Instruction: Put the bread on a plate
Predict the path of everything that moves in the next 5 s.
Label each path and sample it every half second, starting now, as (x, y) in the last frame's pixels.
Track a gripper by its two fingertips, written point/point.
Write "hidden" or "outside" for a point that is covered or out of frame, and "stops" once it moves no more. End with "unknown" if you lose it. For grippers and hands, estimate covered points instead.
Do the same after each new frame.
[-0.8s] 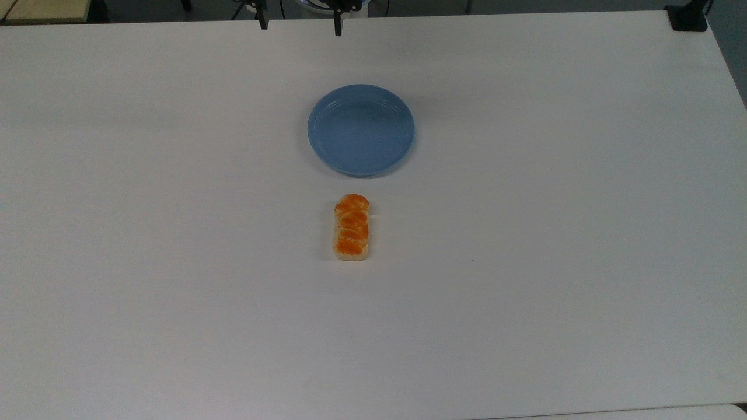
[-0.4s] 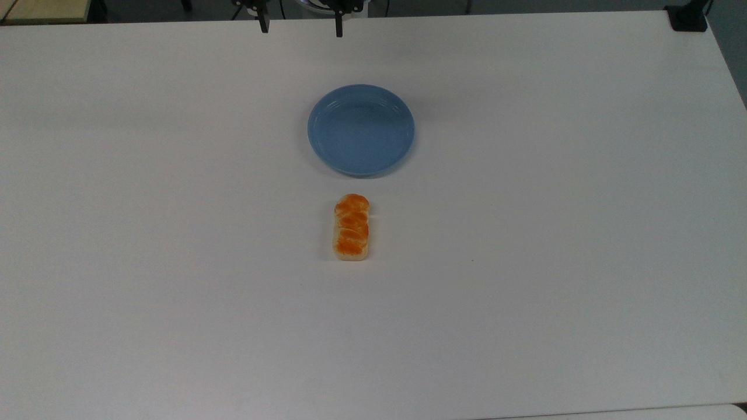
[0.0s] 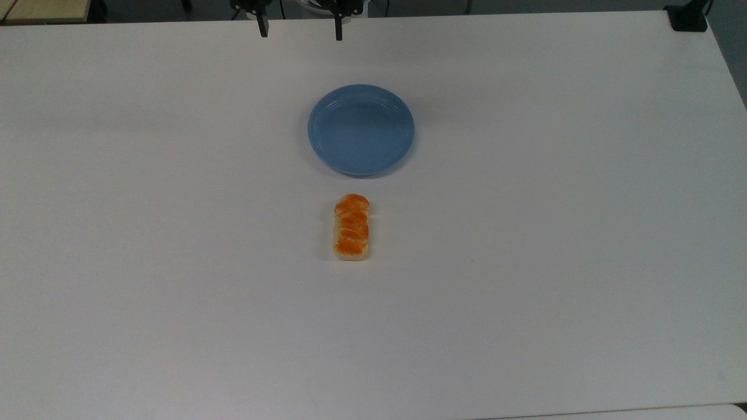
orange-topped bread loaf: (353, 228) (353, 228) (353, 228) (353, 228) (353, 228) (357, 230) (356, 189) (362, 146) (367, 124) (366, 134) (366, 134)
gripper: (269, 32)/(336, 35) (273, 69)/(338, 72) (292, 127)/(354, 128) (314, 192)/(369, 192) (330, 234)/(381, 233) (345, 244)/(372, 243) (343, 218)/(371, 217) (344, 145)/(371, 144) (357, 137)/(382, 138) (352, 145)/(387, 147) (344, 124)/(394, 126)

